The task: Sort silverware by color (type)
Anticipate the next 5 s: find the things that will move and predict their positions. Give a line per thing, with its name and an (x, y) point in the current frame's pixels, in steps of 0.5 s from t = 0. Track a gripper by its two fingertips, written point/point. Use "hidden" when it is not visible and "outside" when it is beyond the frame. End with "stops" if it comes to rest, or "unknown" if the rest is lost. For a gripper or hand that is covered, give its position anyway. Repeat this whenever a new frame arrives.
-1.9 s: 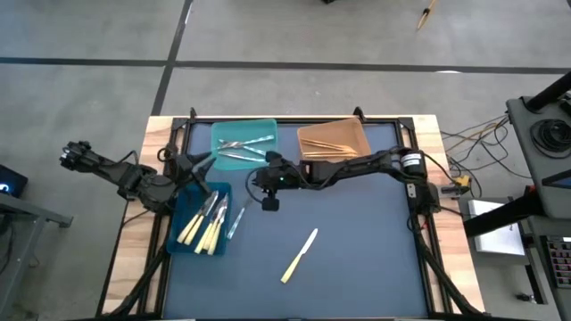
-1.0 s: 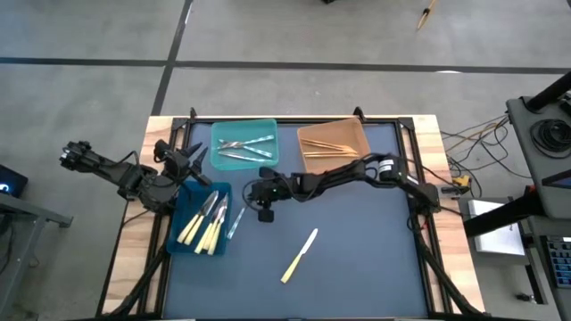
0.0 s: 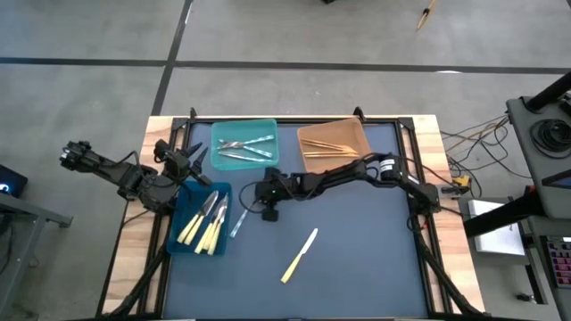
robot's left gripper: (203, 143)/(208, 147) (204, 144)/(208, 147) (212, 151)/(215, 155) stops
robot's right gripper: (256, 197)/(256, 196) (262, 200)/(262, 199) (248, 206)/(247, 205) (245, 209)/(244, 208) (246, 210)/(245, 208) (242, 205)/(242, 203) (242, 213)/(241, 210) (245, 215)/(243, 208) (248, 217)/(245, 208) (249, 216)/(247, 212) (250, 217)/(250, 216)

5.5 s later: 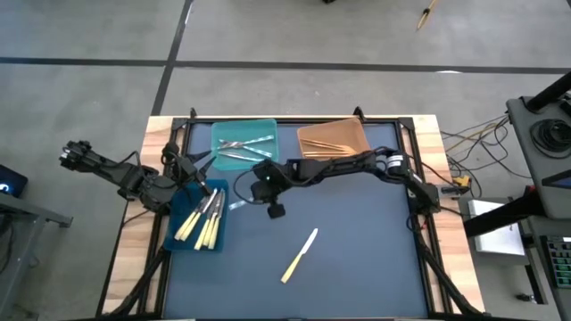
teal-handled knife: (256, 198) (258, 194) (260, 190) (262, 185) (262, 185) hidden hidden hidden (275, 194) stops
robot's left gripper: (212, 151)/(216, 155) (236, 171)/(240, 180) (245, 174)/(251, 184) (252, 171)/(257, 182) (254, 174)/(257, 178) (254, 171)/(258, 180) (255, 173)/(257, 177) (256, 174)/(256, 174) (255, 174)/(255, 174) (259, 186)/(259, 186) (258, 183)/(258, 183)
robot's right gripper: (253, 200)/(253, 200) (262, 174)/(262, 173) (262, 175)/(262, 175) (262, 175)/(262, 175) (262, 176)/(262, 175) (261, 175)/(261, 175) (260, 175)/(260, 175) (260, 175)/(260, 174) (261, 177)/(261, 172) (284, 183)/(284, 180) (278, 190)/(281, 186)

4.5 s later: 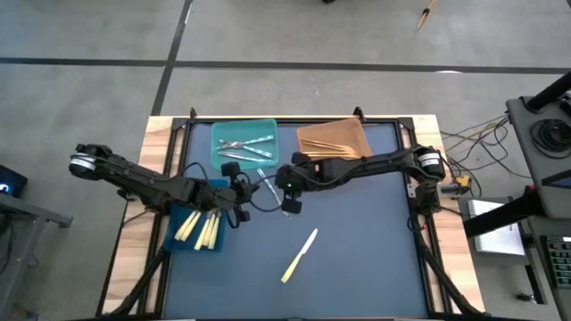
robot's left gripper: (259, 186)/(259, 186) (258, 183)/(258, 183) (252, 173)/(252, 173) (250, 169)/(250, 169) (252, 174)/(252, 174) (261, 195)/(261, 196) (269, 204)/(269, 215) (274, 205)/(274, 216) (274, 204)/(274, 214) (273, 204)/(273, 214) (272, 209)/(272, 210)
robot's right gripper: (284, 183)/(284, 180) (278, 190)/(281, 186) (269, 190)/(275, 183) (269, 193)/(274, 185) (271, 196)/(272, 194) (278, 203)/(278, 203) (282, 213)/(282, 212) (283, 212)/(283, 212) (281, 212)/(281, 212) (277, 213)/(277, 212) (270, 214)/(270, 213)

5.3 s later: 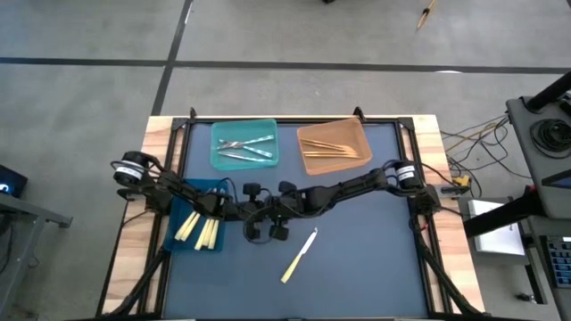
robot's left gripper: (272, 209)/(272, 210) (263, 195)/(263, 195) (243, 157)/(243, 157) (238, 150)/(238, 150) (242, 149)/(242, 151) (242, 141)/(244, 144) (253, 164)/(254, 166) (250, 189)/(250, 192) (247, 194)/(247, 197) (242, 194)/(242, 197) (242, 195)/(242, 198)
robot's right gripper: (270, 214)/(271, 211) (269, 201)/(271, 193) (273, 178)/(275, 170) (279, 176)/(282, 168) (279, 177)/(282, 168) (279, 172)/(282, 163) (274, 169)/(276, 161) (273, 170)/(275, 163) (271, 175)/(272, 168) (271, 197)/(270, 190) (290, 230)/(289, 223)

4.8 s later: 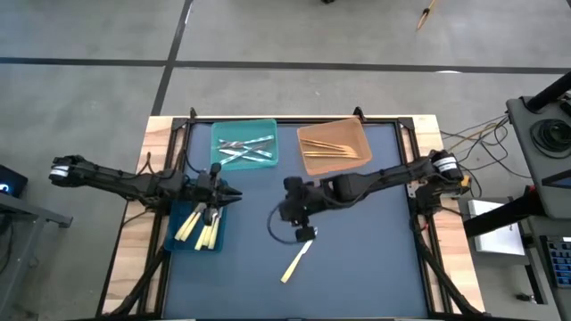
yellow-handled knife: (300, 256) (300, 256) (300, 256) (300, 256) (300, 256) (299, 256) (298, 253) (297, 247) (296, 242) (293, 217) (288, 201)
robot's right gripper: (280, 216)/(279, 209) (304, 257)/(302, 250) (303, 265)/(301, 258) (303, 263)/(299, 255) (306, 264)/(302, 257) (302, 264)/(298, 256) (296, 264)/(293, 257) (293, 258)/(292, 256) (290, 247)/(290, 245) (287, 223)/(286, 221) (286, 204)/(285, 203)

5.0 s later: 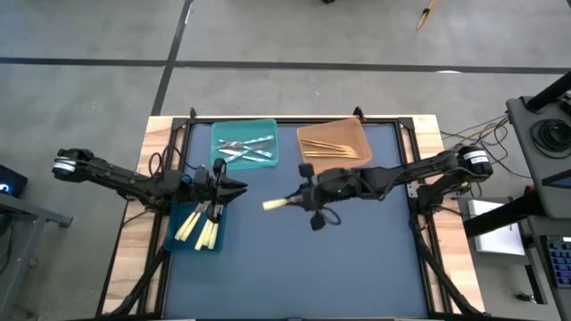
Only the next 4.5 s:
yellow-handled knife: (288, 201) (280, 182) (277, 177) (276, 177) (272, 180) (212, 212) (214, 215) stops
robot's left gripper: (247, 186)/(246, 189) (251, 183)/(251, 188) (268, 170)/(271, 186) (272, 169)/(273, 172) (271, 173)/(271, 174) (229, 192)/(229, 194) (212, 206)/(212, 207) (214, 209)/(214, 210) stops
robot's right gripper: (286, 204)/(285, 203) (275, 183)/(275, 181) (273, 177)/(273, 175) (273, 176)/(273, 174) (272, 181)/(273, 173) stops

